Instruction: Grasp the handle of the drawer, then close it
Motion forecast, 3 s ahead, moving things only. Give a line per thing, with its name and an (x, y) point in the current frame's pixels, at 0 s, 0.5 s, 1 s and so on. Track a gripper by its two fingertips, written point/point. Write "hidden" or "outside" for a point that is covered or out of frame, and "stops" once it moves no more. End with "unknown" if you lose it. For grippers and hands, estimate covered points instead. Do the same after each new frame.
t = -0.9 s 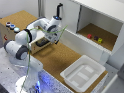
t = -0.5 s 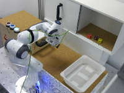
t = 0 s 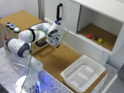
wooden drawer with black handle: (38, 41) (38, 41) (35, 38) (33, 36) (33, 35) (32, 34) (32, 34)
gripper: (52, 43)/(52, 42) (49, 41)/(49, 41) (44, 39)/(44, 39) (40, 36)/(40, 36) (38, 32)/(38, 32) (38, 29)/(36, 28) (37, 27)/(30, 25)

